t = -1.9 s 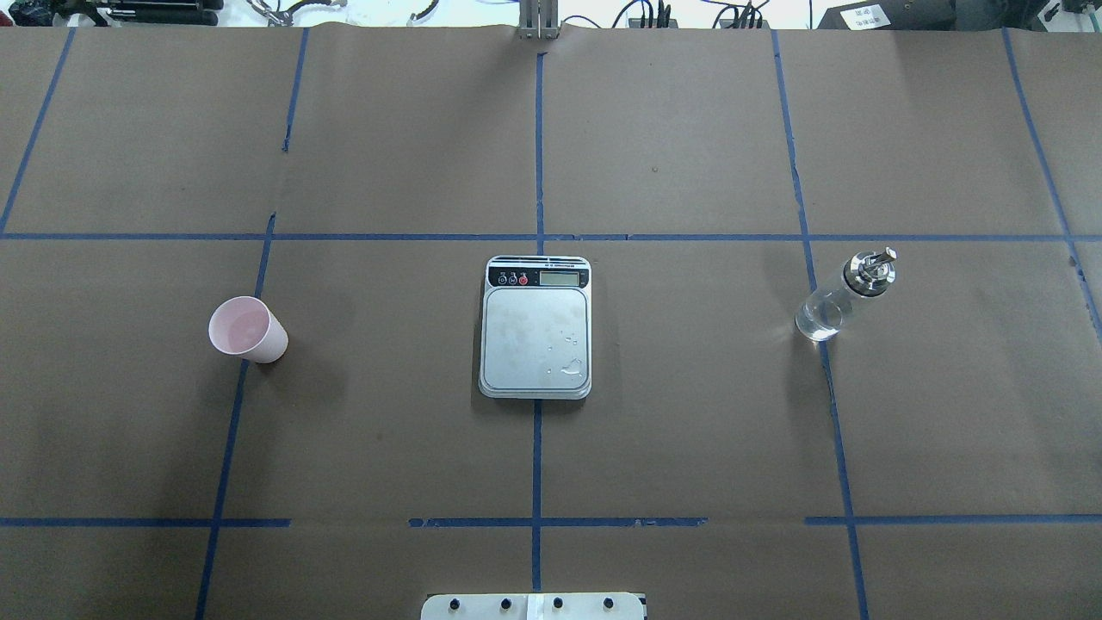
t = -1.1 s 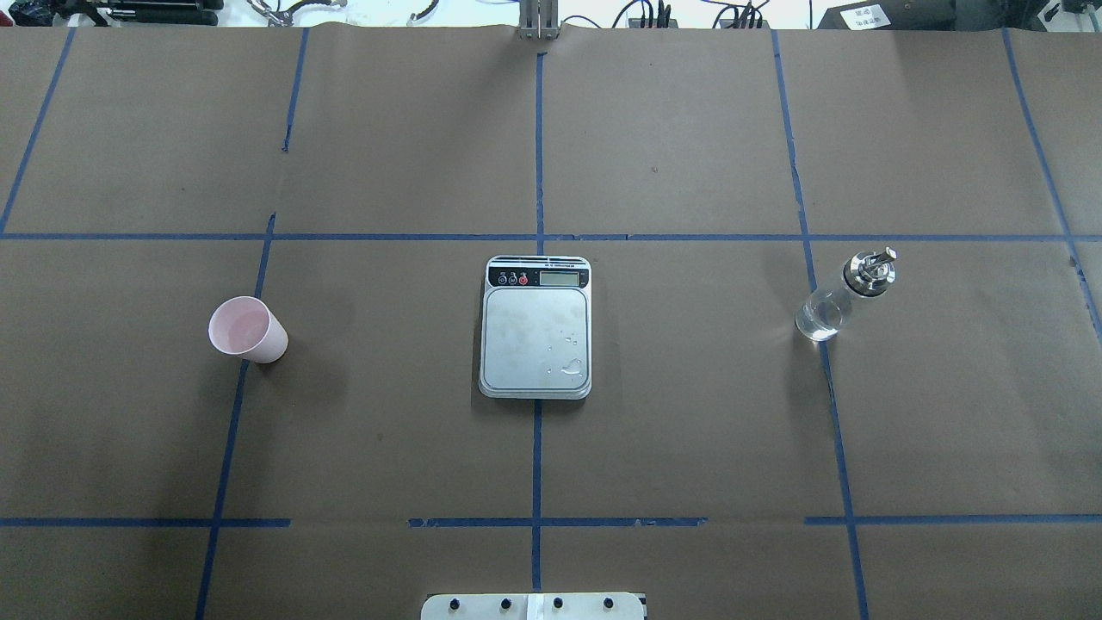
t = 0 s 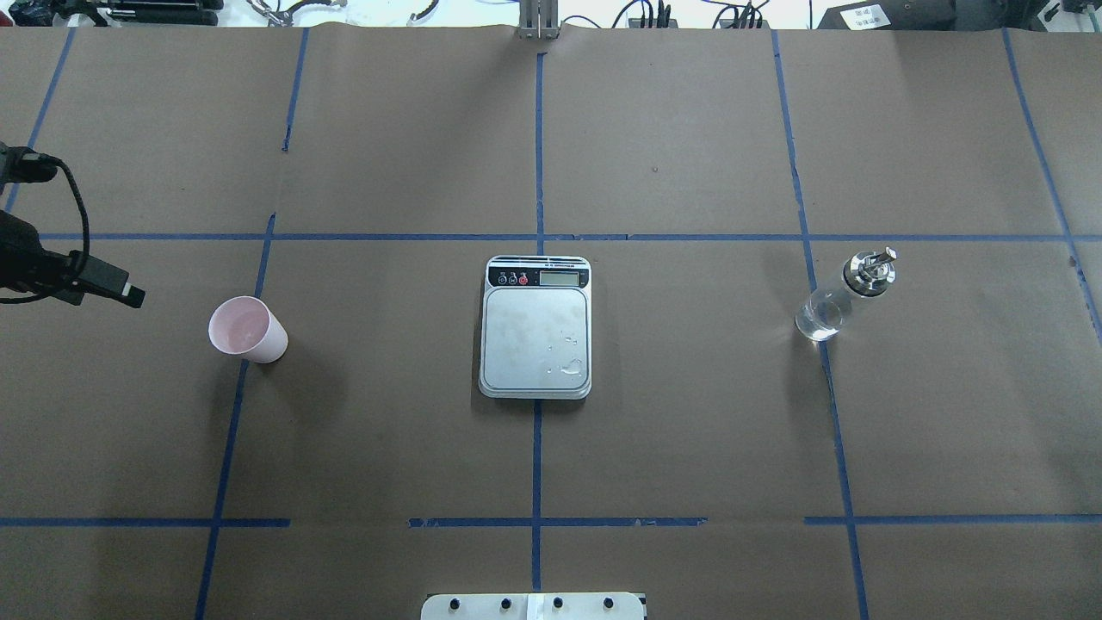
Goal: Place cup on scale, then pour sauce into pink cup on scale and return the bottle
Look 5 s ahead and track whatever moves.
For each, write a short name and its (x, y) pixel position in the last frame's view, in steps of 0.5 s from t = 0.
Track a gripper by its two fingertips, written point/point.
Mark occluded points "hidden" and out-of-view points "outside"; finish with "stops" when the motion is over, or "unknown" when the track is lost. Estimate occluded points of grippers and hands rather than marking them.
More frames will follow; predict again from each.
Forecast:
pink cup: (248, 329) (248, 329) (246, 331) (244, 332) (245, 333) (295, 323) (431, 305) (509, 306) (532, 323) stops
robot's left gripper: (82, 297)/(137, 301) (143, 295)/(202, 295) (173, 323)/(232, 326) (181, 334)/(234, 338) (212, 342)/(223, 342) (262, 323)/(264, 323) (417, 315)/(420, 314) (481, 309)/(484, 309) (502, 335)/(505, 334) (508, 333)/(510, 332) (506, 326)/(509, 326)

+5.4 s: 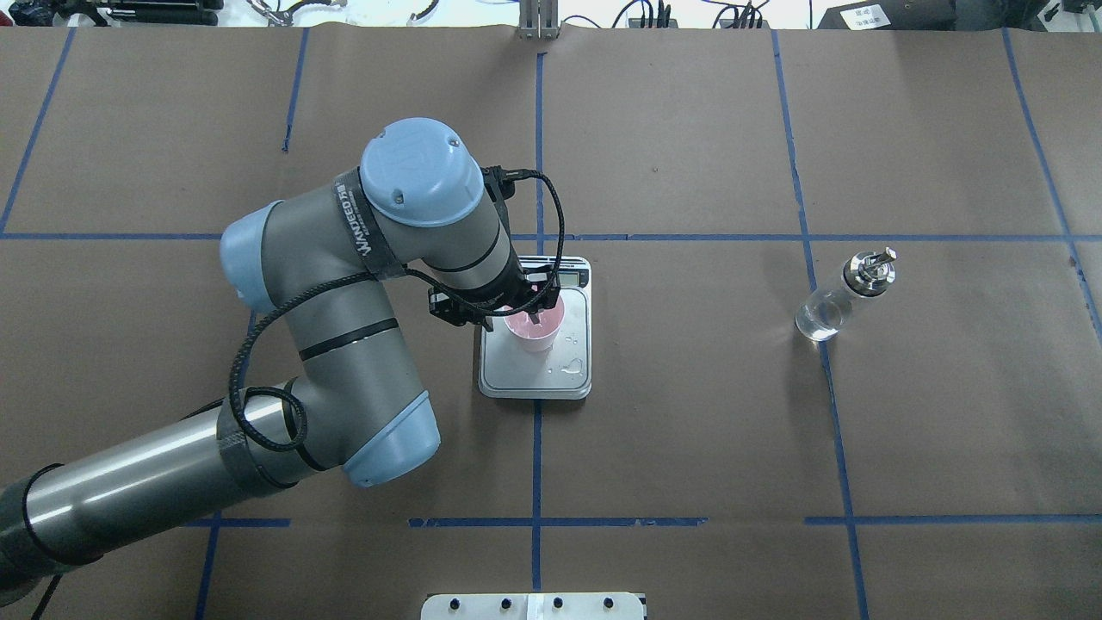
robot's left gripper: (491, 322)/(530, 316) (448, 282)/(496, 271) (398, 269)/(446, 257) (380, 271)/(427, 259) (378, 271)/(426, 260) (378, 271)/(425, 259) (371, 273)/(420, 261) (348, 280)/(396, 269) (331, 276)/(380, 267) (327, 277)/(376, 268) (305, 289)/(355, 284)
robot's right gripper: outside (1080, 274)/outside (1012, 316)/(1056, 299) (933, 362)/(976, 344) (879, 365)/(927, 346) (835, 356)/(890, 339) (814, 358)/(874, 344) (813, 345)/(877, 337) (806, 329)/(870, 326) (804, 322)/(867, 321) (799, 319)/(863, 318)

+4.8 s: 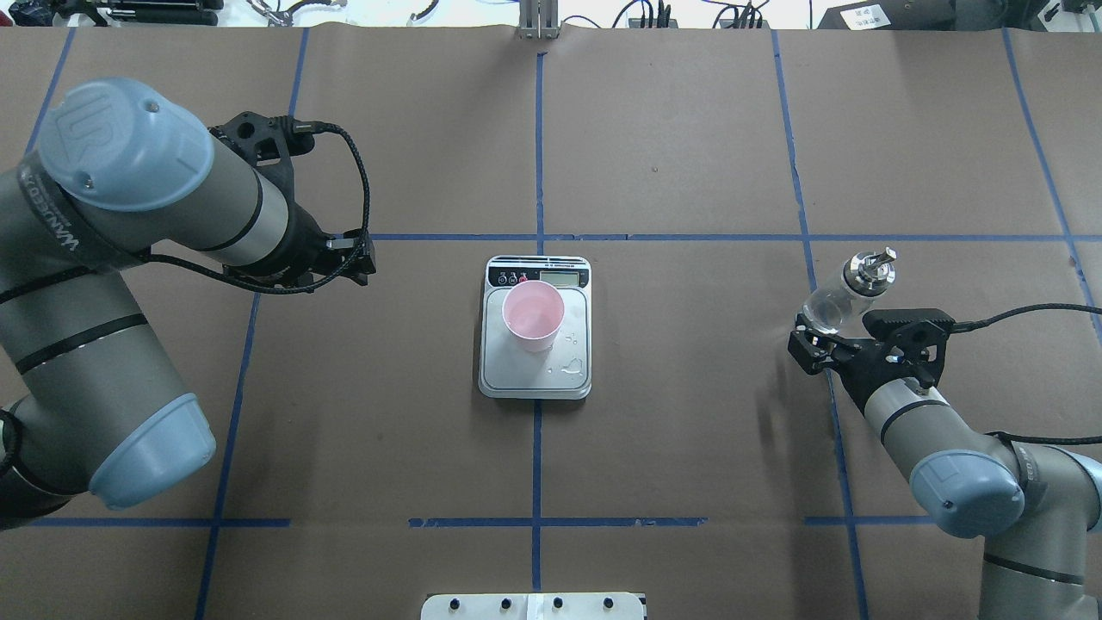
robot's left gripper: (313, 284)/(362, 277) (305, 306)/(352, 304) (337, 317)/(384, 318) (372, 323)/(397, 324) (398, 319)/(399, 319) (393, 317)/(423, 314) (379, 318)/(435, 311) stops
robot's right gripper: (801, 319)/(865, 318) (797, 318)/(860, 317) (797, 317)/(860, 316) (797, 317)/(860, 316) (797, 317)/(860, 316) (798, 314)/(862, 313) (795, 311)/(859, 311) (790, 310)/(853, 309) (790, 309)/(853, 308) (796, 302)/(853, 301) (806, 294)/(851, 293)

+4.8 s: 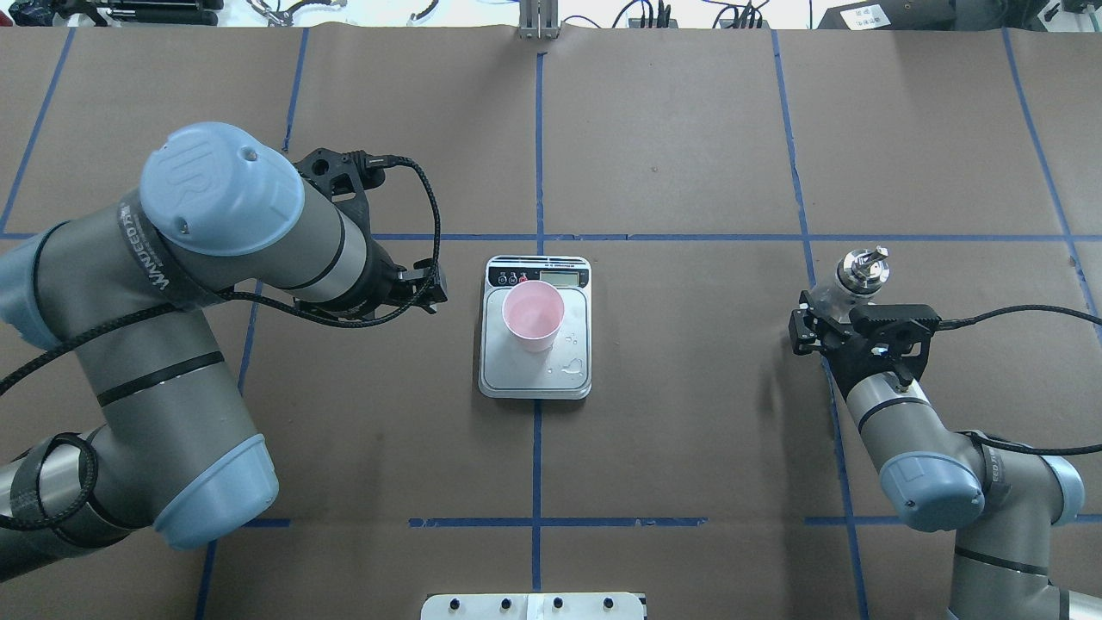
clear glass bottle with metal spout: (837, 294) (818, 288) (800, 282) (781, 276) (732, 270) (702, 270) (693, 274) (682, 278) (671, 283) (658, 287) (652, 290)
robot's left gripper: (374, 315)/(429, 305) (373, 314)/(429, 305) (379, 314)/(428, 306) (385, 314)/(423, 308) (383, 314)/(421, 308) (375, 316)/(414, 310) (366, 316)/(406, 310) (326, 312)/(367, 310) (271, 291)/(312, 291) (263, 287)/(304, 288) (262, 287)/(303, 288)
robot's right gripper: (803, 297)/(854, 296) (800, 287)/(845, 286) (785, 279)/(833, 274) (759, 276)/(807, 266) (715, 275)/(760, 259) (703, 282)/(739, 259) (699, 282)/(728, 254) (688, 283)/(714, 254) (690, 290)/(707, 257) (678, 295)/(691, 260) (675, 298)/(686, 263)

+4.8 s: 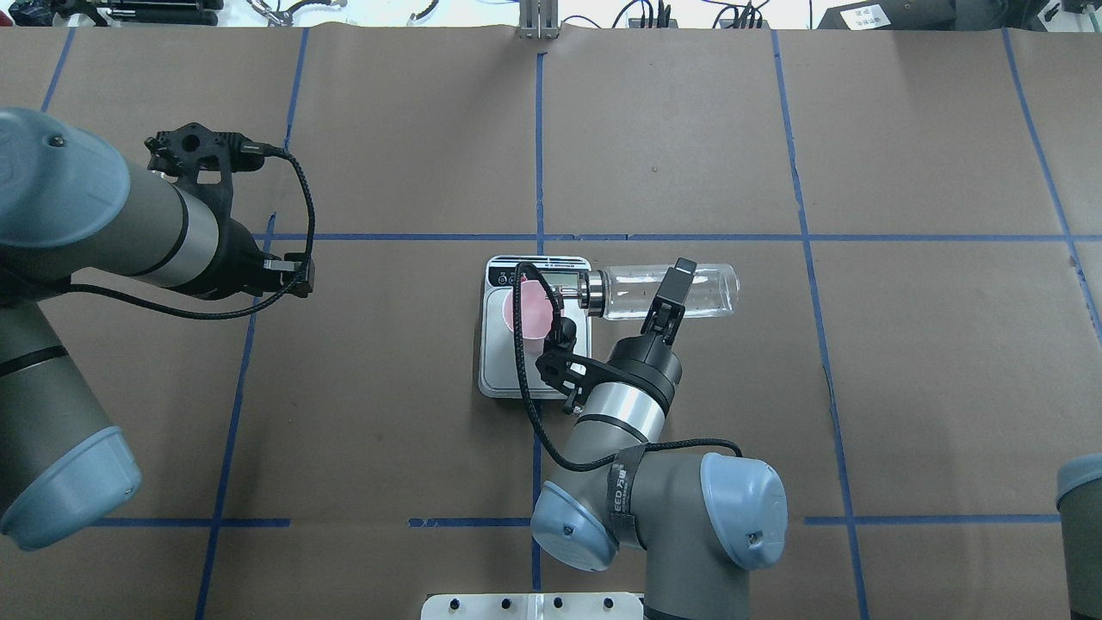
clear glass bottle with metal spout: (654, 291) (649, 287) (649, 285) (652, 279) (654, 273) (660, 264) (667, 257) (671, 254) (674, 251) stops
robot's right gripper: (675, 299)/(687, 264) (672, 297)/(682, 261) (673, 293)/(680, 258) (675, 286)/(676, 249) (682, 277)/(676, 240) (687, 268)/(677, 230) (695, 264)/(682, 225) (699, 261)/(685, 222) (700, 257)/(687, 217) stops

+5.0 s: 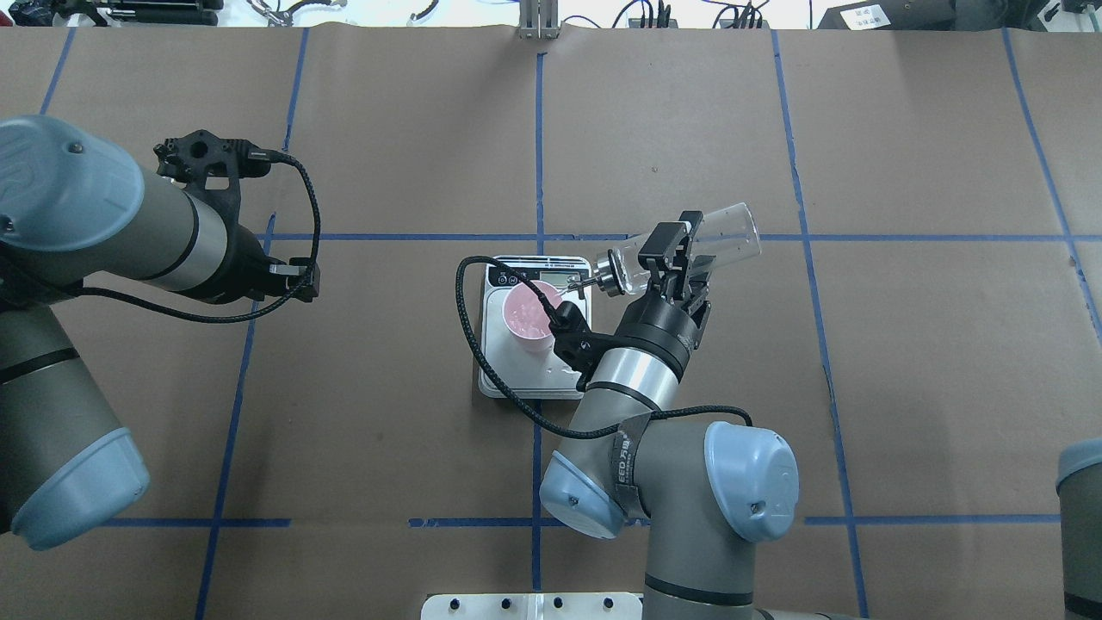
clear glass bottle with metal spout: (680, 248) (684, 248) (692, 253) (701, 260) (730, 267) (771, 275) (816, 283) (830, 291) stops
robot's left gripper: (264, 292)/(308, 293) (264, 292)/(308, 293) (263, 292)/(308, 293) (263, 292)/(307, 293) (262, 292)/(307, 294) (262, 293)/(306, 294) (260, 290)/(309, 291) (243, 271)/(294, 275) stops
robot's right gripper: (706, 255)/(694, 215) (706, 254)/(700, 214) (712, 263)/(728, 226) (698, 282)/(737, 257) (709, 280)/(758, 272) (750, 275)/(799, 277) (782, 275)/(828, 283) (794, 282)/(838, 290) (797, 284)/(841, 292) stops

